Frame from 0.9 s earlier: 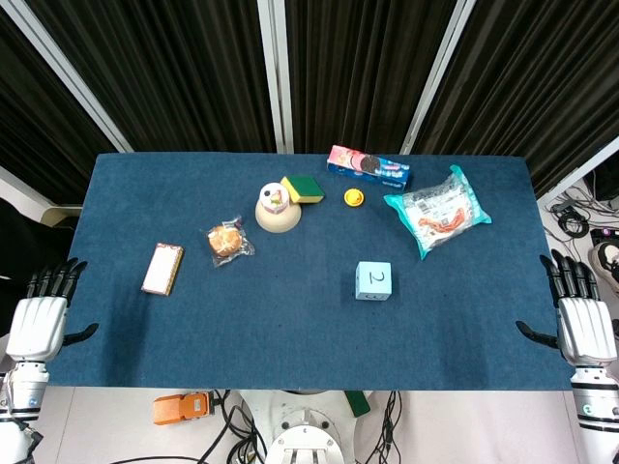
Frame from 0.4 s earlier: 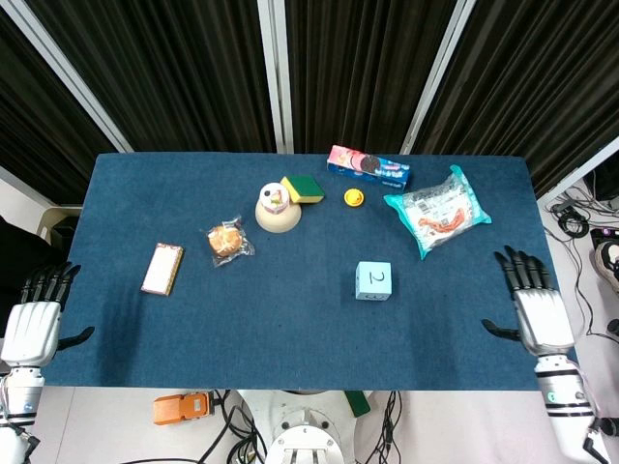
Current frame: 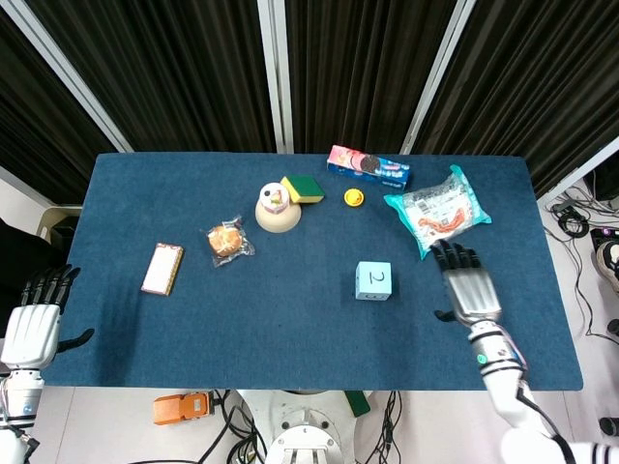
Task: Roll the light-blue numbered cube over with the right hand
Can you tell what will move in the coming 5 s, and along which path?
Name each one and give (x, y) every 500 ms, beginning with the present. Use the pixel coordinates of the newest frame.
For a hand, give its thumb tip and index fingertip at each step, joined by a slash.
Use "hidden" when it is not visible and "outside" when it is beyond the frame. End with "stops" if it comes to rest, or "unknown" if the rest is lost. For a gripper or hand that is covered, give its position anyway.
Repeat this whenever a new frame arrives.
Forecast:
light-blue numbered cube: (373, 280) (373, 280) (373, 280) (359, 278) (351, 275) (366, 275) (368, 276) (377, 275) (377, 275) (377, 275) (372, 274)
right robot hand: (435, 312)/(431, 246) (380, 308)/(368, 246) (370, 304)/(359, 251) (357, 299)/(349, 252) (346, 292)/(343, 252) (363, 290)/(363, 252) (366, 294)/(368, 254) (379, 303)/(380, 244) (395, 297)/(383, 241) (379, 300)/(360, 246) (370, 294)/(360, 251)

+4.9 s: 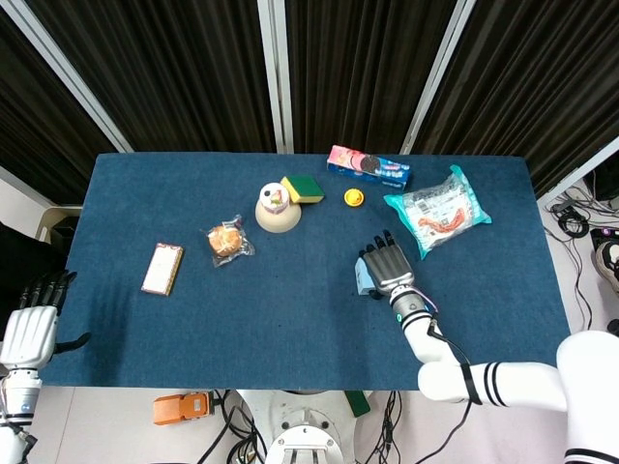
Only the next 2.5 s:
light-blue numbered cube: (374, 276) (362, 270) (367, 267) (364, 272) (367, 273) (369, 273)
right robot hand: (373, 296)/(361, 252) (357, 287)/(357, 247) (364, 282)/(369, 245) (362, 286)/(365, 249) (367, 294)/(372, 245) (417, 296)/(427, 237)

